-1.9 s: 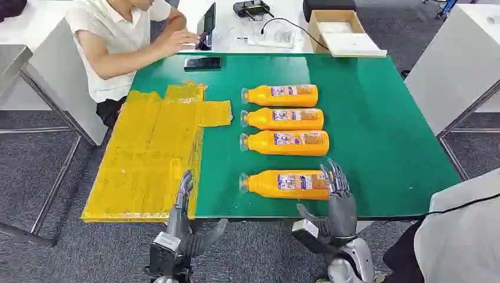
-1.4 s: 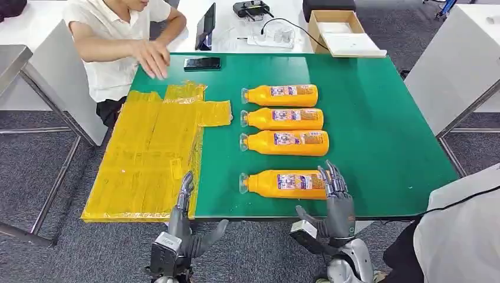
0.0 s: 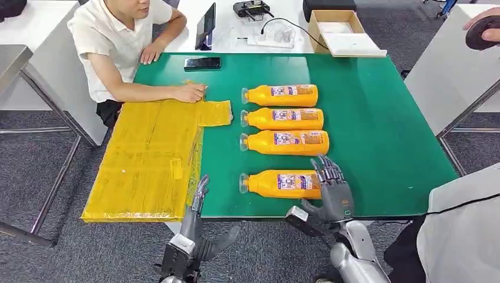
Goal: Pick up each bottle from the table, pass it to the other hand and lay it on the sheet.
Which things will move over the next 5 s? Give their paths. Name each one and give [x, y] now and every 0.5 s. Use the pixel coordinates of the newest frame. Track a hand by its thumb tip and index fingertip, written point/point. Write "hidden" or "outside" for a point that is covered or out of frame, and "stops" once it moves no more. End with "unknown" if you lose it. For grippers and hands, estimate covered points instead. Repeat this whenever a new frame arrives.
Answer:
orange detergent bottle: [291, 184] [290, 182] [290, 182] [289, 174] [287, 168] [273, 171] [250, 179] [234, 180] [217, 180] [190, 196] [179, 191]
left robot hand: [237, 228]/[208, 176] [241, 229]/[211, 177] [241, 229]/[212, 177] [245, 230]/[218, 178] [248, 231]/[223, 177] [231, 216]/[199, 173] [209, 206]/[175, 179] [220, 214]/[189, 179] [231, 221]/[202, 178] [224, 212]/[197, 175] [213, 201]/[191, 172]
right robot hand: [302, 201]/[312, 159] [300, 205]/[306, 160] [299, 206]/[302, 160] [297, 194]/[300, 158] [294, 184]/[298, 156] [286, 188]/[284, 159] [262, 203]/[266, 169] [246, 204]/[251, 168] [230, 204]/[235, 167] [209, 219]/[207, 182] [205, 225]/[198, 178]
seated person's hand, left in image: [205, 88]/[205, 95] [205, 88]/[205, 95] [199, 62]/[207, 65] [201, 61]/[209, 66] [201, 65]/[208, 72] [195, 64]/[202, 69] [200, 53]/[209, 56] [202, 55]/[211, 57] [204, 56]/[213, 58] [196, 57]/[205, 61] [188, 58]/[197, 61]
standing person's right hand: [483, 36]/[465, 27] [460, 50]/[446, 43] [457, 63]/[458, 45] [463, 62]/[458, 46] [473, 53]/[464, 40] [498, 35]/[496, 16] outside outside outside outside outside

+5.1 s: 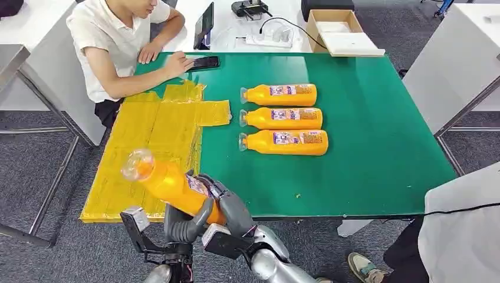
orange detergent bottle: [177, 189] [159, 189] [145, 182] [146, 174] [154, 171] [161, 168] [167, 170] [172, 177] [174, 184] [172, 188] [169, 159]
left robot hand: [211, 199]/[191, 171] [196, 195]/[176, 171] [179, 187]/[153, 170] [163, 188]/[134, 156] [168, 184]/[147, 154] [173, 180]/[160, 151] [178, 183]/[170, 151] [184, 194]/[178, 155] [193, 200]/[187, 158] [206, 198]/[200, 158] [211, 191]/[189, 144]
right robot hand: [205, 225]/[197, 176] [211, 229]/[202, 181] [234, 245]/[229, 193] [283, 231]/[295, 170] [289, 222]/[300, 165] [295, 212]/[305, 160] [298, 206]/[306, 158] [294, 204]/[301, 159] [300, 204]/[307, 161] [319, 204]/[329, 163] [327, 206]/[343, 165]
seated person's hand, left in image: [187, 58]/[195, 61] [192, 56]/[200, 59] [195, 59]/[205, 64] [196, 59]/[204, 63] [196, 61]/[204, 65] [196, 62]/[205, 68] [180, 52]/[186, 55] [141, 24]/[140, 21] [128, 43]/[121, 40] [155, 132]/[145, 142] [180, 128]/[180, 139]
standing person's left hand with red bracelet: outside outside [466, 111]/[445, 145] [383, 72]/[362, 77] [398, 78]/[376, 84] [413, 84]/[391, 91] [433, 81]/[411, 88] [461, 66]/[439, 71] [478, 56]/[455, 61] outside outside

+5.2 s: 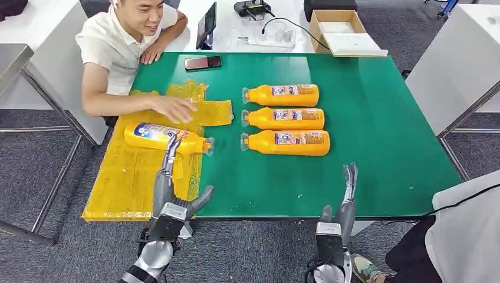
orange detergent bottle: [167, 138] [164, 134] [161, 131] [163, 116] [173, 87] stops
orange detergent bottle: [286, 142] [289, 156] [291, 169] [293, 176] [291, 174] [291, 174] [288, 169] [278, 172] [253, 179] [227, 186] [221, 188]
left robot hand: [211, 187]/[179, 135] [205, 185]/[165, 138] [199, 183]/[152, 141] [198, 183]/[147, 142] [205, 187]/[155, 141] [205, 187]/[155, 141] [218, 188]/[175, 141] [216, 188]/[175, 144] [217, 199]/[181, 159] [226, 215]/[195, 175] [227, 215]/[196, 174]
right robot hand: [327, 206]/[346, 165] [322, 201]/[338, 160] [318, 196]/[330, 155] [312, 192]/[320, 151] [305, 192]/[307, 149] [305, 192]/[305, 149] [305, 183]/[311, 152] [298, 190]/[302, 161] [273, 202]/[276, 167] [248, 210]/[252, 169] [242, 212]/[245, 171]
seated person's hand, left in image: [190, 102]/[196, 109] [190, 110]/[194, 121] [189, 117]/[192, 132] [189, 109]/[192, 124] [190, 76]/[195, 87] [152, 45]/[155, 54] [193, 58]/[200, 63] [189, 61]/[195, 65] [189, 60]/[195, 67] [190, 56]/[196, 68] [193, 54]/[205, 64]
standing person's left hand with red bracelet: outside outside outside outside outside outside outside outside outside [496, 99]/[495, 119] [494, 115]/[495, 137]
standing person's right hand: outside outside outside [475, 38]/[461, 27] [460, 52]/[455, 34] [465, 57]/[460, 37] [489, 49]/[477, 31] [496, 42]/[490, 25] outside outside outside

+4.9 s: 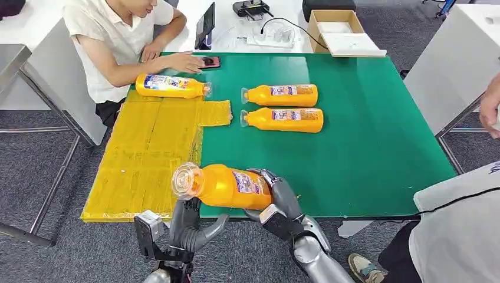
orange detergent bottle: [224, 187] [210, 191] [199, 194] [196, 191] [182, 187] [166, 178] [173, 177] [174, 171] [178, 168] [177, 163] [171, 140]
orange detergent bottle: [283, 120] [283, 120] [283, 120] [283, 120] [283, 120] [283, 120] [283, 120] [283, 120] [285, 131] [292, 170] [290, 172]
left robot hand: [227, 216]/[196, 176] [226, 212]/[197, 168] [224, 207]/[197, 162] [220, 199]/[191, 169] [203, 191]/[176, 166] [181, 191]/[165, 159] [186, 192]/[188, 160] [191, 184]/[191, 152] [202, 180]/[189, 140] [195, 174]/[165, 132] [184, 174]/[140, 134]
right robot hand: [245, 211]/[248, 170] [231, 214]/[232, 176] [218, 217]/[217, 181] [214, 223]/[211, 181] [222, 223]/[225, 181] [279, 202]/[285, 165] [310, 193]/[319, 158] [301, 194]/[309, 161] [302, 196]/[308, 165] [306, 199]/[312, 168] [307, 200]/[312, 164]
seated person's hand, left in image: [192, 54]/[205, 64] [194, 56]/[205, 64] [196, 58]/[205, 63] [196, 58]/[205, 64] [196, 58]/[205, 64] [196, 58]/[205, 64] [191, 54]/[200, 60] [187, 52]/[196, 57] [256, 121]/[253, 134] [254, 156]/[248, 169] [222, 136]/[213, 147]
standing person's left hand with red bracelet: [494, 113]/[495, 135] [495, 122]/[496, 144] [495, 127]/[494, 150] [492, 119]/[486, 141] [476, 71]/[476, 88] [432, 74]/[409, 82] [387, 83]/[364, 90] [423, 64]/[399, 72] [461, 38]/[434, 45] outside outside

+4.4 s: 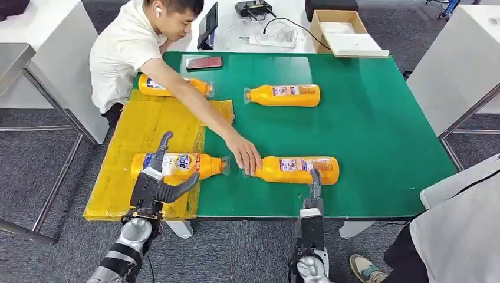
orange detergent bottle: [178, 168] [172, 145] [167, 121] [163, 111] stops
orange detergent bottle: [292, 170] [291, 171] [289, 173] [288, 174] [288, 170] [279, 171] [271, 174] [273, 172] [263, 174] [229, 184] [201, 190]
left robot hand: [197, 174]/[170, 132] [186, 174]/[145, 134] [176, 174]/[121, 135] [180, 173]/[124, 132] [184, 172]/[132, 133] [188, 173]/[139, 133] [187, 173]/[138, 134] [213, 204]/[187, 164] [232, 227]/[209, 178] [231, 222]/[209, 172] [230, 216]/[207, 167]
right robot hand: [306, 199]/[312, 169] [307, 200]/[312, 165] [307, 201]/[312, 160] [306, 193]/[314, 153] [306, 187]/[310, 155] [302, 189]/[301, 159] [295, 199]/[295, 166] [288, 201]/[295, 164] [278, 206]/[287, 167] [251, 216]/[256, 173] [229, 223]/[231, 179]
seated person's hand, left in image: [260, 160]/[255, 174] [228, 140]/[220, 152] [196, 120]/[186, 129] [181, 105]/[171, 117] [173, 84]/[167, 94] [162, 69]/[165, 77] [187, 58]/[188, 66] [197, 64]/[202, 68] [196, 64]/[202, 69] [197, 61]/[205, 66] [199, 59]/[207, 63]
standing person's right hand: outside outside [463, 20]/[453, 6] [448, 33]/[437, 24] [442, 48]/[428, 43] [460, 30]/[440, 31] [478, 8]/[471, 26] [498, 30]/[496, 20] outside outside outside

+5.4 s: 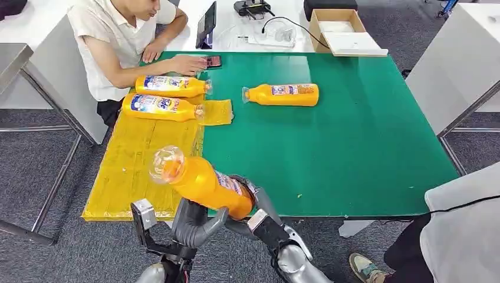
orange detergent bottle: [204, 183] [201, 179] [190, 173] [178, 168] [167, 162] [174, 163] [178, 165] [181, 165] stops
orange detergent bottle: [281, 95] [281, 95] [281, 95] [281, 95] [281, 95] [283, 98] [286, 134] [288, 169] stops
left robot hand: [226, 209]/[201, 168] [222, 202]/[192, 167] [205, 195]/[181, 160] [187, 187]/[169, 153] [170, 180]/[158, 146] [179, 173]/[171, 143] [184, 170]/[181, 141] [183, 171]/[178, 138] [182, 170]/[169, 129] [184, 167]/[157, 120] [184, 167]/[144, 119]
right robot hand: [225, 221]/[230, 177] [220, 223]/[223, 176] [277, 210]/[285, 175] [335, 197]/[348, 175] [393, 184]/[411, 174] [350, 179]/[364, 166] [324, 179]/[334, 164] [324, 183]/[333, 168] [319, 188]/[332, 168] [306, 198]/[328, 164] [293, 198]/[314, 157]
seated person's hand, left in image: [199, 58]/[209, 63] [198, 57]/[208, 62] [195, 58]/[205, 61] [192, 60]/[203, 61] [189, 61]/[201, 61] [236, 84]/[236, 91] [261, 128]/[254, 140] [227, 109]/[231, 116] [195, 60]/[206, 64] [190, 63]/[197, 70] [190, 62]/[196, 69]
standing person's left hand with red bracelet: outside outside outside outside [373, 89]/[352, 96] [380, 80]/[358, 87] [414, 52]/[388, 60] [464, 21]/[436, 38] [484, 12]/[458, 37] outside outside

